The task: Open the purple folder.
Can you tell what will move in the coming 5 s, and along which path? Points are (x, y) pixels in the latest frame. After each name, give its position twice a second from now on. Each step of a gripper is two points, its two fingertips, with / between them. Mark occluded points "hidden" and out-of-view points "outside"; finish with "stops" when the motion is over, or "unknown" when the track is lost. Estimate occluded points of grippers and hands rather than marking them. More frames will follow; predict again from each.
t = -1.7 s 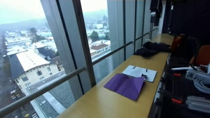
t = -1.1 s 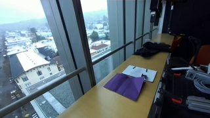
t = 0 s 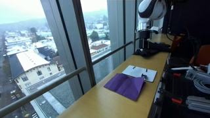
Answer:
purple folder: (125, 86) (125, 86) (125, 86) (125, 86) (125, 86) (125, 86) (125, 86) (125, 87) (125, 87) (124, 86) (121, 80)
gripper: (146, 54)/(143, 54) (143, 61)/(140, 63) (144, 66)/(140, 68) (144, 71)/(140, 73) (144, 76)/(140, 78) (143, 76)/(139, 78) (142, 77)/(139, 79) (142, 77)/(139, 79) (143, 80)/(141, 81) (141, 78)/(141, 78) (135, 68)/(135, 68)

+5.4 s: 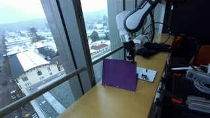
purple folder: (119, 75) (119, 76) (119, 76) (118, 77) (119, 77) (119, 78) (119, 79) (119, 79) (120, 86) (120, 91) (120, 91)
gripper: (134, 63)/(134, 63) (134, 64)/(134, 64) (134, 68)/(134, 68) (132, 70)/(132, 71) (134, 73)/(134, 73) (136, 77)/(136, 77) (137, 77)/(137, 77) (138, 76)/(139, 80) (137, 73)/(141, 82) (132, 70)/(135, 77) (132, 66)/(133, 71)

